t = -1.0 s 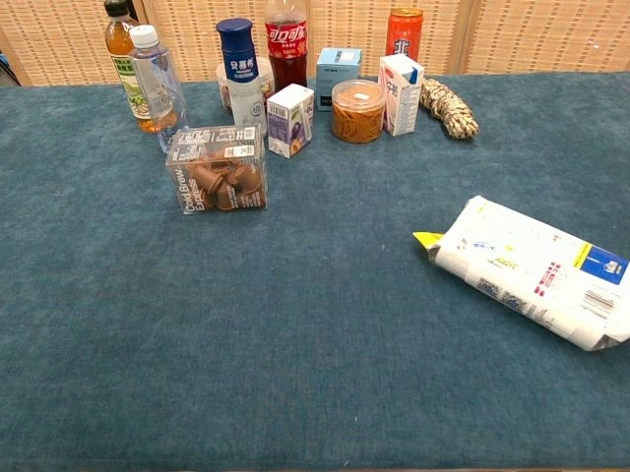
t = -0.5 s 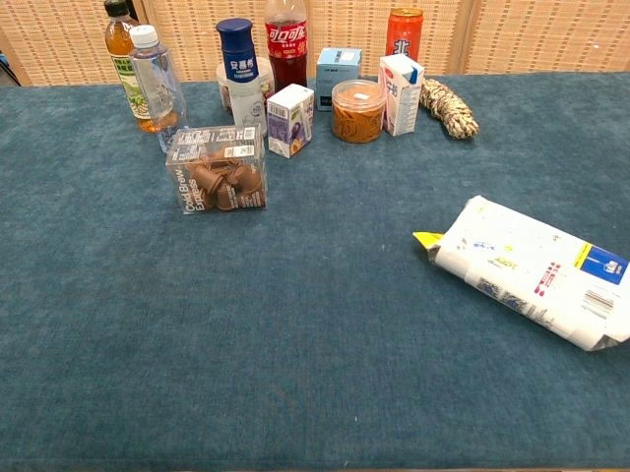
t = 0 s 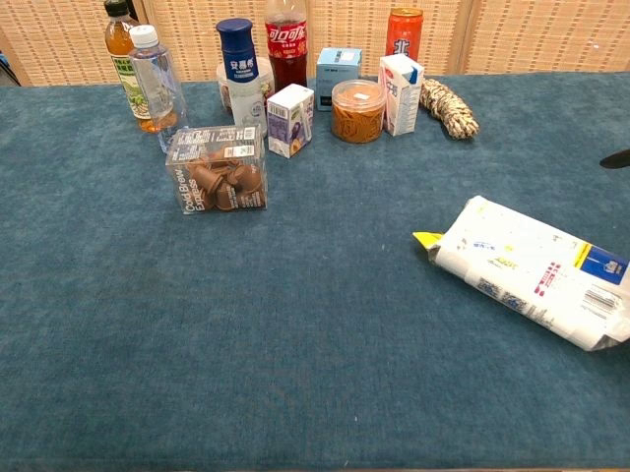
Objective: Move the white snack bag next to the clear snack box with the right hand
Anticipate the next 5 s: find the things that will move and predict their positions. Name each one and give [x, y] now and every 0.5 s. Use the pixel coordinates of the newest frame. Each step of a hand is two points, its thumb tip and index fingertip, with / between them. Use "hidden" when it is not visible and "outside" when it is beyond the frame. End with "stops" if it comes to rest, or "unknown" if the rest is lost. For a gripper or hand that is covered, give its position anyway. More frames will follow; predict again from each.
white snack bag: [539, 273] [539, 273] [539, 273] [537, 273] [527, 237] [505, 183] [453, 168] [402, 166] [363, 164] [349, 173] [352, 187]
right robot hand: [628, 310]/[600, 163] [575, 323]/[534, 194] [517, 312]/[497, 197] [513, 310]/[503, 200] [508, 273]/[497, 176] [492, 219]/[469, 134] [446, 203]/[414, 126] [398, 197]/[369, 128] [361, 192]/[336, 125] [348, 197]/[322, 127] [354, 190]/[319, 106]

